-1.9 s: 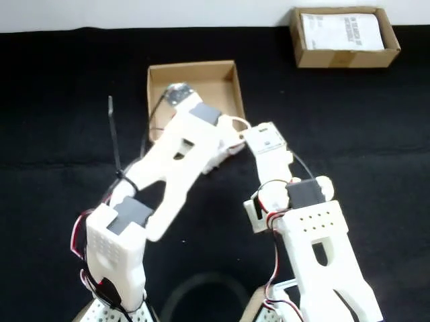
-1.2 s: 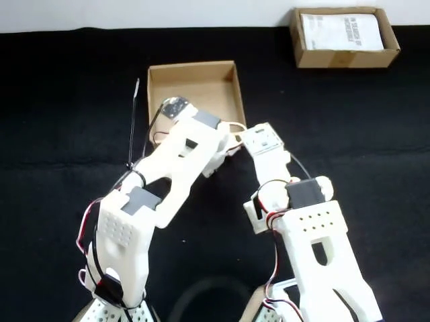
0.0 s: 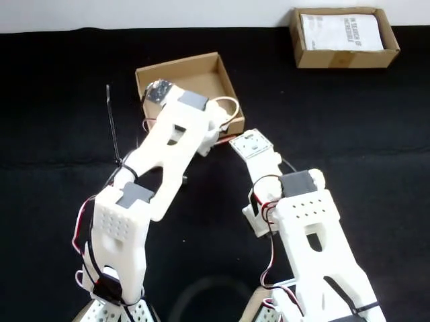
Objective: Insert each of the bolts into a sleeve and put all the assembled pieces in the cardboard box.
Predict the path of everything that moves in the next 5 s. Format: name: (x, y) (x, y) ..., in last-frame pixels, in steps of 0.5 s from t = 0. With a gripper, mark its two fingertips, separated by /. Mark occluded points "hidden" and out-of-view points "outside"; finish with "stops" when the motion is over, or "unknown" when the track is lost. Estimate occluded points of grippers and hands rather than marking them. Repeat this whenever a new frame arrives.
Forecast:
shallow open cardboard box: (191, 99) (189, 98) (188, 97) (187, 97) (187, 96) (186, 94) stops
copper bolt: (216, 144) (214, 142) (211, 140) (210, 140) (210, 139) (210, 138) (210, 142) (210, 147) (206, 146) (201, 147) (188, 156)
black sleeve: hidden hidden hidden hidden hidden hidden hidden hidden (271, 180) (269, 178) (269, 169)
copper bolt with black sleeve: hidden hidden (200, 111) (199, 111) (197, 109) (196, 106) (195, 103) (195, 103) hidden hidden (195, 103)
left gripper: (188, 134)/(209, 146) (189, 134)/(208, 145) (189, 134)/(207, 144) (188, 133)/(205, 143) (187, 132)/(204, 142) (186, 131)/(203, 141) (190, 133)/(203, 139) (196, 136)/(204, 138) (198, 134)/(207, 135) (194, 131)/(204, 132) (182, 131)/(192, 132)
right gripper: (256, 205)/(267, 200) (259, 204)/(270, 199) (262, 203)/(273, 198) (263, 203)/(275, 199) (263, 205)/(275, 201) (264, 205)/(275, 201) (264, 206)/(275, 202) (264, 206)/(275, 202) (263, 187)/(277, 183) (260, 175)/(277, 172) (259, 163)/(277, 161)

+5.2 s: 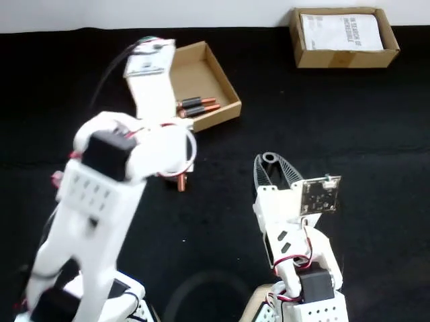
copper bolt: (181, 161) (179, 131) (197, 131) (220, 131) (243, 133) (245, 140) (239, 164) hidden hidden hidden hidden
black sleeve: (269, 163) (246, 174) (243, 168) (241, 166) (241, 166) (242, 167) (239, 169) hidden hidden hidden hidden
left gripper: (175, 131)/(186, 133) (171, 123)/(185, 126) (190, 122)/(204, 125) (214, 123)/(228, 127) (236, 124)/(250, 129) (238, 131)/(251, 138) (220, 153)/(233, 162) (158, 155)/(168, 160) (96, 157)/(103, 157) (72, 163)/(77, 161) (72, 170)/(77, 169)
right gripper: (259, 156)/(277, 155) (235, 169)/(253, 167) (232, 163)/(250, 160) (231, 160)/(249, 158) (232, 161)/(250, 159) (233, 162)/(251, 161) (229, 161)/(246, 158) (221, 142)/(236, 137) (213, 123)/(226, 116) (203, 113)/(211, 105) (192, 110)/(193, 100)

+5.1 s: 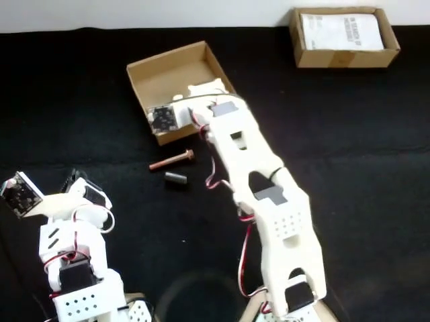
black sleeve: (176, 178) (176, 178) (176, 178) hidden hidden hidden hidden hidden hidden hidden (295, 107)
left gripper: (73, 171)/(77, 170) (73, 170)/(77, 170) (73, 170)/(77, 170) (73, 170)/(77, 170) (73, 170)/(77, 170) (73, 170)/(77, 170) (73, 170)/(77, 170) (73, 170)/(77, 170) (73, 170)/(77, 170) (74, 178)/(79, 177) (91, 188)/(98, 189)
right gripper: (189, 109)/(189, 99) (187, 110)/(187, 94) (187, 104)/(196, 91) (175, 135)/(186, 123) (159, 182)/(171, 167) (168, 188)/(179, 173) (170, 186)/(181, 171) (172, 183)/(180, 173) (178, 140)/(186, 131) (241, 80)/(255, 73) (285, 108)/(304, 104)

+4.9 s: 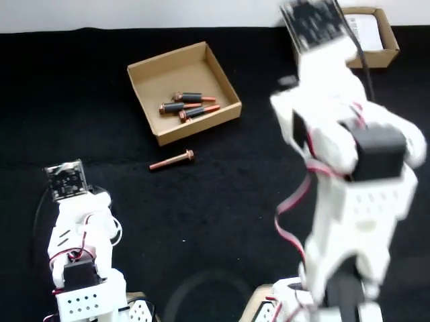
copper bolt: (172, 160) (172, 160) (172, 160) hidden (172, 160) (172, 160) (172, 160) (172, 160) (175, 153) (183, 139) (189, 138)
black sleeve: (289, 89) (319, 179) (312, 202) (304, 211) (314, 206) (317, 203) (317, 201) (316, 200) (307, 195) (285, 179) (243, 175)
left gripper: (86, 188)/(92, 187) (111, 190)/(121, 195) (117, 185)/(128, 199) (165, 156)/(169, 180) (171, 147)/(175, 168) (168, 144)/(173, 165) (168, 148)/(173, 166) (174, 152)/(178, 164) (179, 146)/(184, 154) (184, 126)/(193, 133) (187, 125)/(199, 131)
right gripper: (279, 91)/(298, 85) (307, 180)/(328, 177) (301, 202)/(321, 199) (294, 214)/(312, 211) (305, 209)/(323, 208) (309, 206)/(326, 206) (308, 204)/(326, 204) (307, 203)/(325, 203) (298, 197)/(316, 197) (274, 179)/(293, 179) (232, 176)/(251, 172)

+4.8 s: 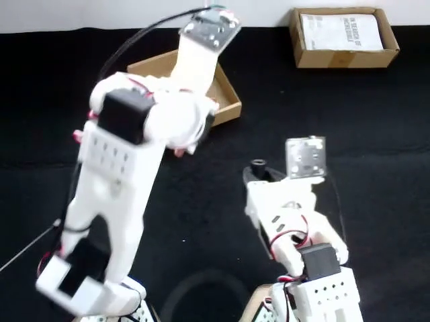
copper bolt: (185, 131) (195, 148) (200, 133) (205, 122) (208, 124) (210, 127) (212, 129) (215, 127) (218, 126) (219, 139) (220, 160)
black sleeve: (259, 170) (220, 182) (216, 172) (213, 163) (216, 162) (218, 161) (220, 161) (220, 162) (219, 164) stops
left gripper: (185, 117)/(196, 122) (189, 138)/(204, 144) (194, 121)/(210, 127) (198, 109)/(215, 115) (200, 112)/(217, 118) (202, 116)/(219, 121) (204, 118)/(221, 123) (207, 117)/(223, 122) (210, 115)/(226, 121) (210, 133)/(226, 139) (206, 164)/(224, 169)
right gripper: (247, 170)/(267, 168) (210, 184)/(228, 178) (206, 174)/(223, 167) (203, 166)/(220, 157) (206, 165)/(222, 156) (209, 163)/(224, 155) (211, 163)/(226, 154) (210, 165)/(226, 156) (209, 167)/(225, 159) stops

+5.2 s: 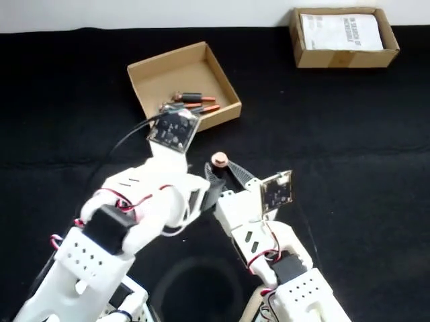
copper bolt: (220, 169) (243, 138) (219, 89) hidden hidden hidden (192, 93) stops
black sleeve: (220, 168) (243, 136) (217, 87) hidden hidden hidden (188, 93) (189, 90) stops
left gripper: (205, 176)/(224, 181) (138, 170)/(146, 173) (97, 167)/(103, 166) (98, 193)/(105, 194) (97, 195)/(105, 195) (97, 195)/(105, 195) (98, 198)/(105, 198) (98, 213)/(105, 213) (98, 223)/(105, 223) stops
right gripper: (208, 165)/(227, 160) (231, 134)/(251, 131) (211, 93)/(225, 83) (203, 93)/(206, 82) (194, 101)/(194, 90) (196, 101)/(198, 88) (210, 99)/(218, 92) (241, 168)/(247, 164) (257, 207)/(263, 205) (261, 225)/(267, 223) (263, 232)/(269, 230)

